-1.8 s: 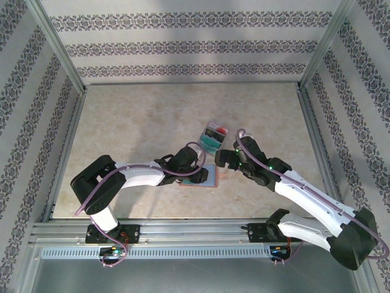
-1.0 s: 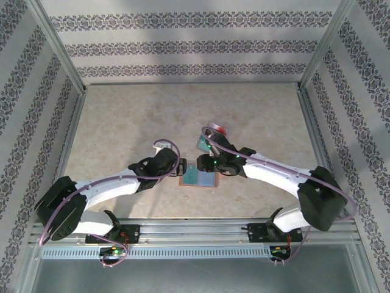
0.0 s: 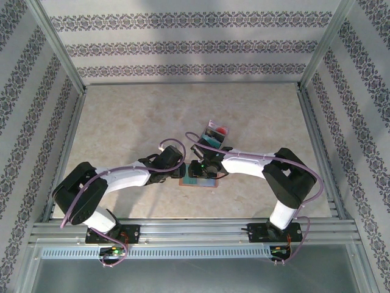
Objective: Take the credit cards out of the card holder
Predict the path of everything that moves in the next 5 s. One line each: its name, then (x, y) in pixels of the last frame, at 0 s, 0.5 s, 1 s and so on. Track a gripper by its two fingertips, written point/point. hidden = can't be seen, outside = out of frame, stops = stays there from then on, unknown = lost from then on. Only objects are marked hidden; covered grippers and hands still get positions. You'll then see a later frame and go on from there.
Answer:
robot's left gripper: (168, 168)/(181, 169) (171, 171)/(180, 172) (171, 171)/(179, 172) (171, 171)/(178, 172) (172, 171)/(178, 172) (172, 171)/(178, 172) (172, 171)/(177, 172) (172, 171)/(177, 172) (172, 171)/(177, 172) (176, 171)/(181, 172) (184, 171)/(187, 171)

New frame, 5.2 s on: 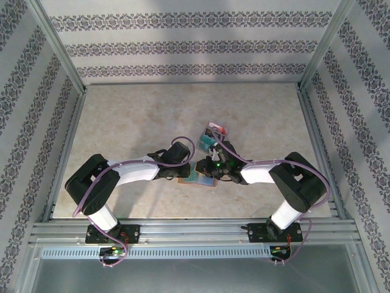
teal credit card: (191, 172) (193, 172) (195, 172) (197, 172) (198, 173) (199, 173) (200, 172) (202, 171) (203, 171) (204, 171) (206, 172)
pink card holder with clear sleeves: (197, 174) (199, 174) (200, 174) (201, 174) (204, 175) stops
robot's left gripper: (185, 171)/(188, 171) (185, 171)/(188, 171) (185, 172)/(187, 172) (185, 172)/(187, 172) (186, 171)/(188, 171) (192, 171)/(194, 171) (194, 170)/(196, 171) (193, 170)/(195, 171) (193, 170)/(194, 170) stops
robot's right gripper: (195, 169)/(196, 170) (197, 169)/(198, 169) (200, 169)/(200, 169) (203, 170)/(203, 170) (204, 170)/(204, 171) (205, 171)/(205, 171) (203, 168)/(205, 169) (204, 169)/(204, 169) (206, 167)/(207, 168) (208, 168)/(208, 168) (209, 170)/(209, 170)

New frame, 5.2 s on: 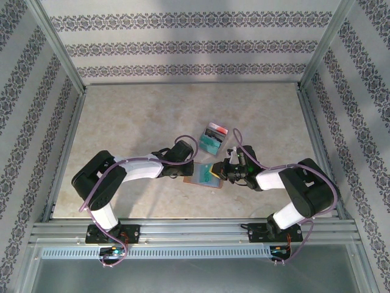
teal credit card: (207, 173) (208, 173) (208, 173) (207, 174) (207, 174) (208, 174) (209, 174) (211, 174) (213, 173) (215, 158) (212, 142)
pink card holder with clear sleeves: (204, 175) (203, 175) (204, 175) (204, 175) (204, 175) (205, 176) (205, 176) (204, 176) (204, 176) (198, 176) (195, 176)
robot's left gripper: (189, 170)/(191, 170) (186, 167)/(191, 167) (191, 168)/(193, 169) (191, 168)/(192, 169) (191, 168)/(191, 169) (192, 166)/(193, 167) (203, 172)/(203, 172) (202, 172)/(203, 172) (196, 172)/(197, 172) (189, 172)/(190, 172) (176, 160)/(192, 163)
robot's right gripper: (210, 170)/(210, 170) (211, 171)/(211, 171) (211, 171)/(211, 171) (210, 170)/(212, 171) (209, 171)/(210, 171) (211, 171)/(212, 171) (210, 172)/(211, 173) (209, 173)/(209, 173) (213, 171)/(214, 171) (216, 156)/(217, 156) (214, 139)/(214, 139)

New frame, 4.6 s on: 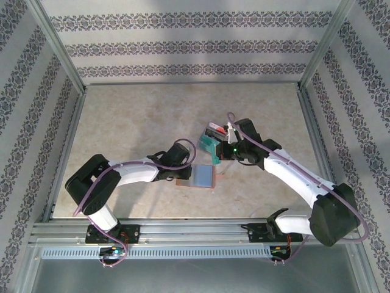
teal credit card: (216, 154) (211, 139) (210, 140) stops
robot's left gripper: (187, 172)/(189, 172) (171, 158)/(190, 161) (151, 160)/(172, 160) (143, 160)/(165, 158) (139, 160)/(160, 158) (137, 161)/(158, 157) (136, 161)/(157, 157) (136, 160)/(157, 156) (133, 157)/(155, 154) (131, 154)/(153, 152) (122, 146)/(145, 143)
robot's right gripper: (217, 152)/(217, 152) (213, 137)/(213, 137) (211, 134)/(212, 134) (212, 137)/(213, 137) (212, 139)/(212, 138) (211, 140)/(211, 140) (210, 143)/(211, 141) (209, 142)/(211, 140) (218, 136)/(221, 134) (235, 141)/(253, 134) (252, 145)/(277, 143)

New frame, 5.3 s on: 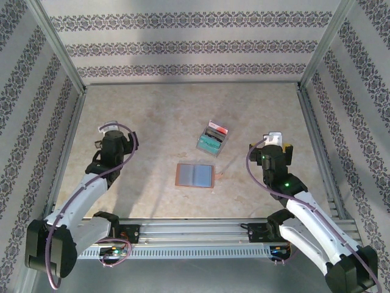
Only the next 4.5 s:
robot's left gripper: (107, 140)/(130, 135) (104, 140)/(126, 137) (115, 139)/(136, 140) (121, 139)/(141, 142) (119, 133)/(139, 135) stops
robot's right gripper: (257, 144)/(282, 145) (262, 144)/(286, 147) (264, 146)/(288, 150) (265, 145)/(289, 149) (266, 144)/(289, 147) (263, 140)/(285, 143) (254, 142)/(275, 142) (250, 133)/(270, 131) (254, 133)/(274, 134) (256, 133)/(277, 135)

